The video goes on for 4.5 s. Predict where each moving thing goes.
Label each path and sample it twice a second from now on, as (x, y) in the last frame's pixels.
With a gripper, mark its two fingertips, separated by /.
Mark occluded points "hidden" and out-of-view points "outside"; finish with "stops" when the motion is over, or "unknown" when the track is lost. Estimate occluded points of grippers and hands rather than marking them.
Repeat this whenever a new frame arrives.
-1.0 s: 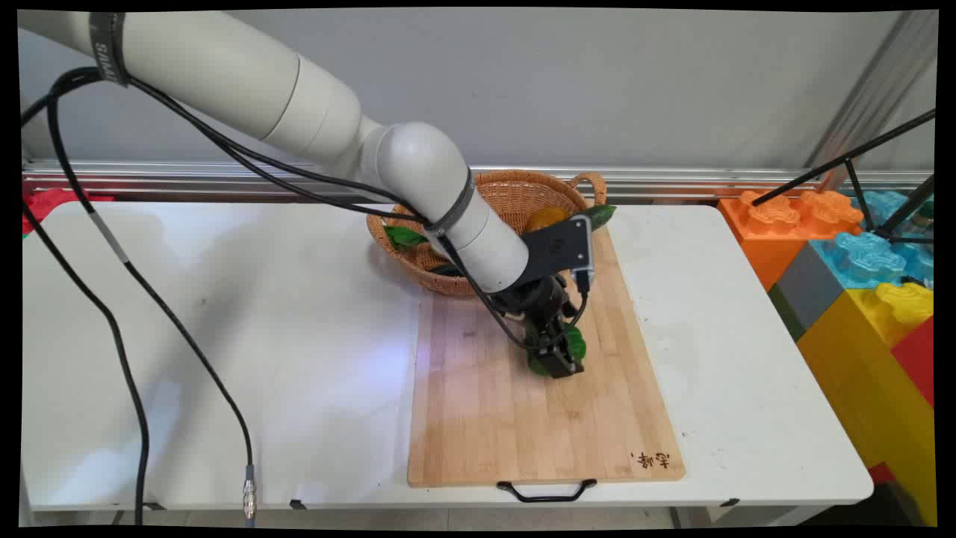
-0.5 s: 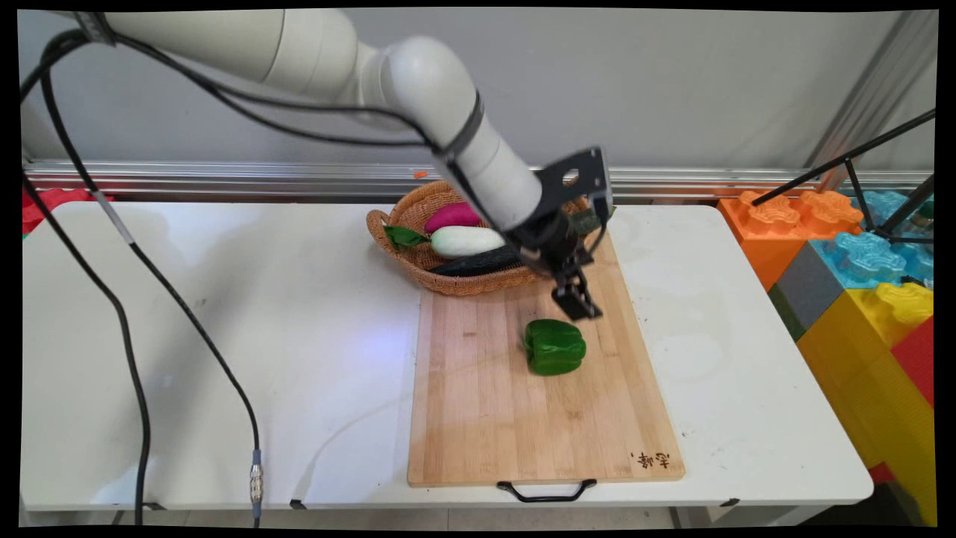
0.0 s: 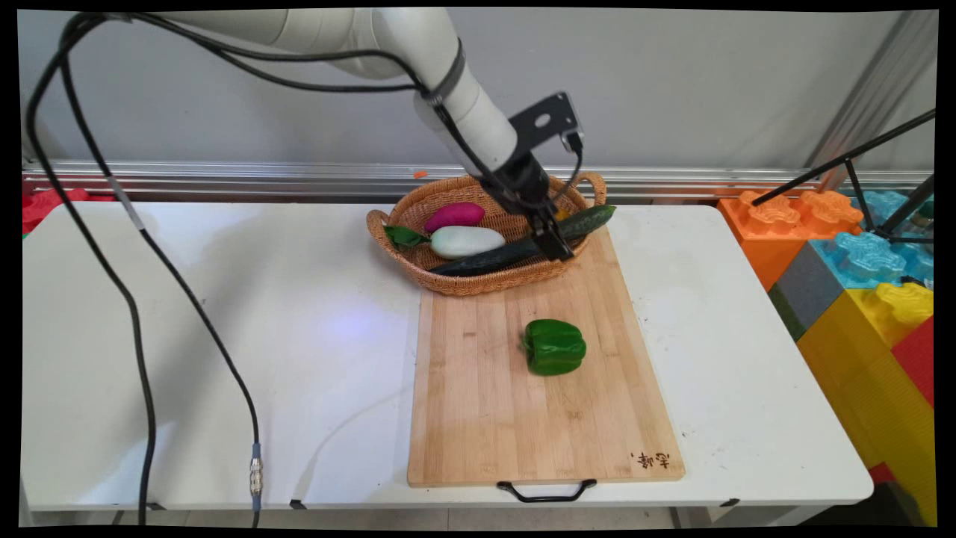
long dark green cucumber: (527, 247) (527, 247) (527, 247) (527, 247) (531, 243) (545, 221) (563, 255) (564, 301) (558, 350) (553, 399)
black robot gripper: (562, 259)/(553, 229) (546, 243)/(536, 219) (539, 250)/(529, 226) (533, 257)/(523, 235) (534, 249)/(526, 234) (551, 228)/(542, 213) (568, 265)/(559, 247) (566, 314)/(560, 292) (557, 368)/(556, 341) (549, 421)/(552, 390)

